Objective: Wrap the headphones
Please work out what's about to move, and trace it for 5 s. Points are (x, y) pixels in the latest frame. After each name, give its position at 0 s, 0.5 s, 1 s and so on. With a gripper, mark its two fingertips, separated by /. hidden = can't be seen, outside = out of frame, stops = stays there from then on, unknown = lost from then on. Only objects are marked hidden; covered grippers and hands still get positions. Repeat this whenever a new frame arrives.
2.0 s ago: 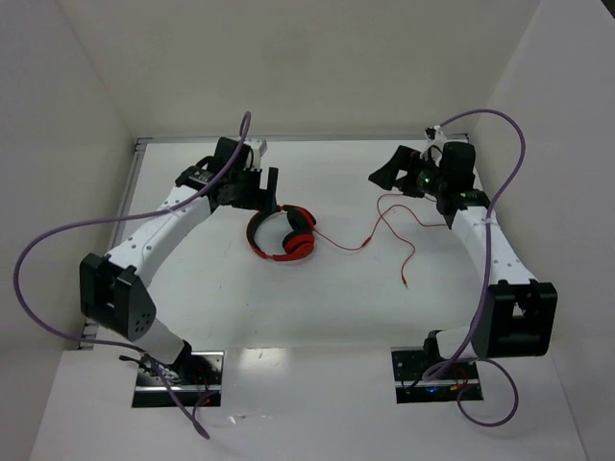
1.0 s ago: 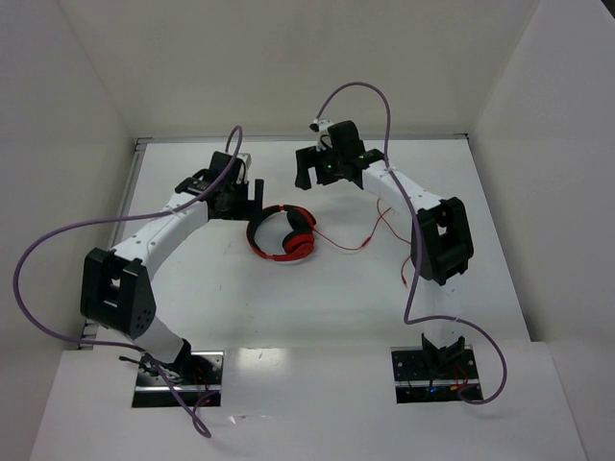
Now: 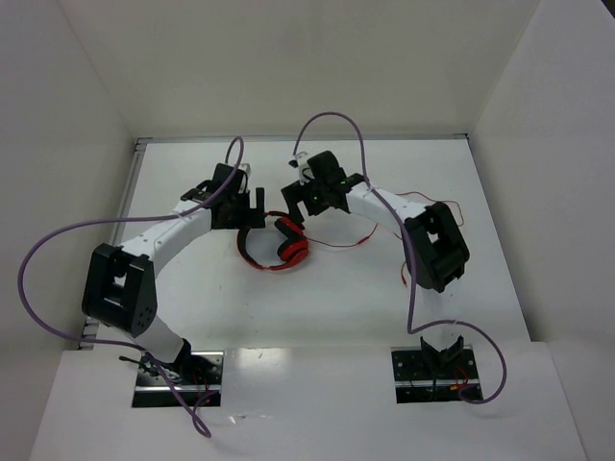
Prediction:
red and black headphones: (274, 241) (270, 247) (269, 249) (269, 249) (269, 244) (273, 236) (277, 237) (275, 232) (278, 227) stops
robot's left gripper: (234, 225)/(263, 224) (234, 232)/(262, 232) (225, 245)/(255, 242) (224, 249)/(253, 246) (223, 249)/(253, 246) (228, 226)/(257, 224) (244, 207)/(271, 206) (235, 210)/(263, 212) (224, 214)/(252, 218) (228, 215)/(251, 218) (242, 221)/(255, 223)
robot's right gripper: (291, 219)/(314, 205) (286, 214)/(310, 199) (278, 226)/(295, 206) (269, 239)/(284, 219) (274, 229)/(282, 221) (290, 225)/(301, 221) (294, 230)/(306, 228) (296, 224)/(308, 224) stops

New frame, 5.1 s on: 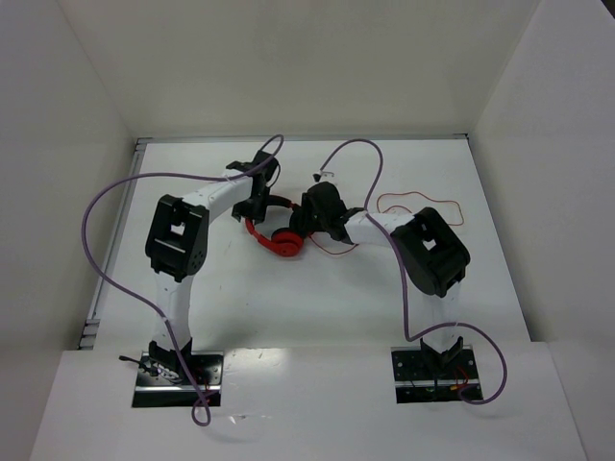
red and black headphones: (279, 226) (279, 225) (279, 224) (279, 213) (279, 196) (279, 180) (280, 183) (284, 176) (278, 171) (270, 166) (269, 182)
thin red headphone cable: (395, 227) (395, 227) (395, 226) (395, 225) (393, 223) (388, 222) (388, 221) (384, 220) (372, 223) (361, 227) (353, 230)
robot's left gripper: (241, 221)/(254, 223) (246, 221)/(247, 221) (247, 223)/(248, 224) (246, 214)/(247, 214) (244, 193)/(245, 193) (253, 190)/(254, 190) (256, 198)/(257, 197) (273, 193)/(274, 193) (276, 197)/(276, 196) (273, 190)/(274, 189) (276, 198)/(276, 197)
robot's right gripper: (300, 221)/(312, 221) (301, 220)/(313, 221) (293, 220)/(320, 219) (302, 206)/(330, 205) (327, 222)/(357, 220) (331, 221)/(358, 212) (336, 211)/(363, 198) (316, 226)/(341, 208) (310, 223)/(329, 209) (314, 211)/(319, 208) (306, 195)/(306, 195)

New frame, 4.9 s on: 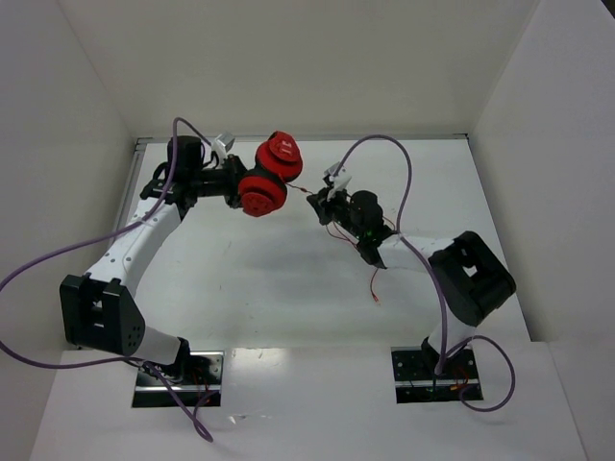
red and black headphones: (269, 176) (268, 214) (271, 227) (274, 224) (267, 205) (265, 189) (270, 176) (269, 165) (266, 163) (262, 135) (256, 128)
thin red headphone cable: (356, 230) (342, 230) (333, 224) (333, 220) (329, 216) (315, 224) (293, 231) (290, 228) (289, 226) (274, 222) (267, 212)
robot's left gripper: (276, 196)/(276, 195) (266, 233)/(267, 233) (247, 230)/(248, 230) (238, 225)/(240, 226) (223, 197)/(225, 197) (224, 194)/(225, 193) (238, 187)/(239, 186) (247, 179)/(249, 178) (242, 181)/(243, 180) (244, 157)/(244, 156) (239, 154)/(240, 153)
robot's right gripper: (307, 197)/(307, 197) (295, 168)/(295, 168) (290, 155)/(290, 155) (295, 160)/(295, 160) (291, 159)/(291, 159) (270, 183)/(270, 183) (255, 191)/(255, 191) (251, 184)/(251, 184) (255, 195)/(255, 195) (260, 206)/(261, 205) (261, 225)/(285, 210)

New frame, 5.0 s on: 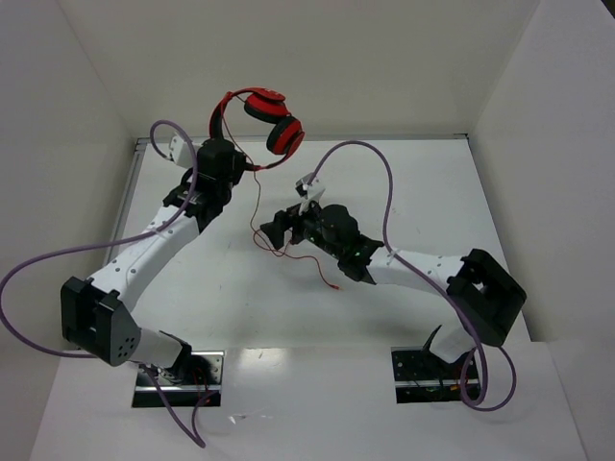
red and black headphones: (258, 129) (244, 122) (235, 120) (227, 115) (221, 116) (219, 115) (229, 151) (263, 217) (261, 218) (244, 199) (237, 174)
thin red headphone cable: (268, 213) (260, 206) (254, 202) (251, 196) (263, 190) (268, 192) (271, 189) (277, 195) (283, 174) (279, 160) (259, 169)
robot's left gripper: (239, 154)/(240, 153) (228, 149)/(228, 148) (221, 147)/(221, 145) (214, 142)/(214, 141) (205, 142)/(206, 141) (199, 139)/(200, 138) (206, 162)/(206, 160) (236, 227)/(237, 226) (223, 219)/(225, 219) (197, 199)/(199, 199) (189, 187)/(190, 187)
robot's right gripper: (261, 225)/(285, 210) (238, 210)/(263, 192) (237, 213)/(250, 205) (245, 215)/(246, 214) (293, 218)/(293, 218) (299, 221)/(299, 221) (300, 192)/(300, 192) (308, 154)/(308, 154) (313, 122)/(313, 122) (309, 120)/(309, 120) (268, 143)/(268, 143)

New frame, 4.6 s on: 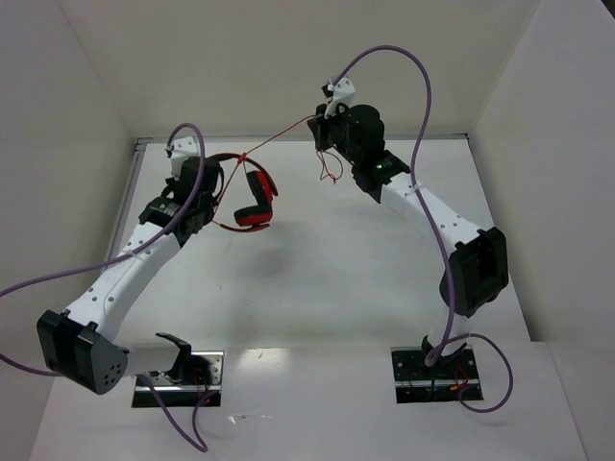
red and black headphones: (240, 193) (237, 170) (236, 147) (249, 124) (250, 113) (248, 108) (239, 110) (233, 119) (223, 129) (221, 145) (238, 178)
thin red headphone cable: (278, 158) (255, 171) (239, 178) (248, 162) (252, 159) (252, 159) (245, 162) (244, 168) (241, 172) (239, 176) (251, 183)
robot's left gripper: (195, 195)/(196, 194) (189, 189)/(190, 188) (205, 159)/(206, 158) (224, 143)/(225, 141) (232, 132)/(233, 131) (228, 127)/(229, 126) (217, 126)/(218, 124) (219, 141)/(219, 140) (214, 149)/(214, 148) (204, 152)/(204, 151) (223, 189)/(224, 188)
robot's right gripper: (308, 121)/(308, 121) (261, 149)/(261, 149) (231, 197)/(231, 197) (239, 202)/(239, 202) (245, 203)/(245, 203) (265, 203)/(265, 203) (271, 215)/(271, 215) (286, 204)/(286, 204) (284, 205)/(284, 205) (290, 210)/(290, 210) (310, 163)/(310, 163)

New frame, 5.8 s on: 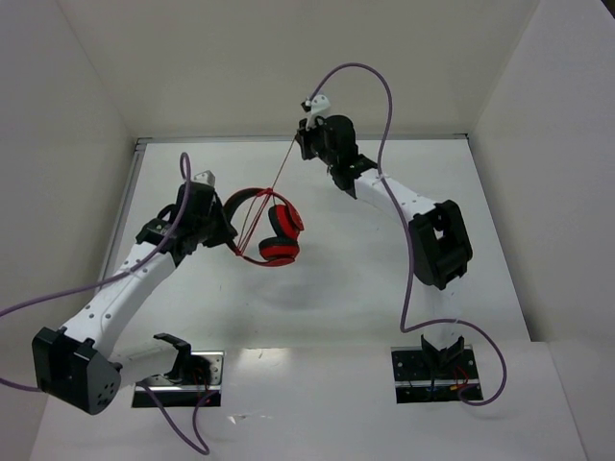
red and black headphones: (265, 228) (254, 218) (242, 199) (249, 174) (254, 150) (258, 129) (262, 109) (263, 98) (262, 91) stops
thin red headphone cable: (270, 195) (261, 188) (247, 186) (248, 178) (250, 164) (252, 148) (254, 132) (254, 121) (254, 116) stops
robot's left gripper: (235, 234)/(236, 234) (215, 221)/(217, 221) (197, 203)/(199, 202) (212, 181)/(213, 179) (236, 160)/(237, 158) (250, 148)/(251, 147) (254, 137)/(255, 135) (252, 119)/(252, 117) (252, 113)/(253, 111) stops
robot's right gripper: (297, 136)/(297, 136) (302, 127)/(302, 127) (270, 159)/(270, 159) (243, 190)/(243, 190) (246, 191)/(246, 191) (261, 187)/(261, 187) (262, 183)/(262, 183) (271, 190)/(271, 190) (274, 197)/(275, 197) (274, 200)/(274, 200) (274, 202)/(274, 202)

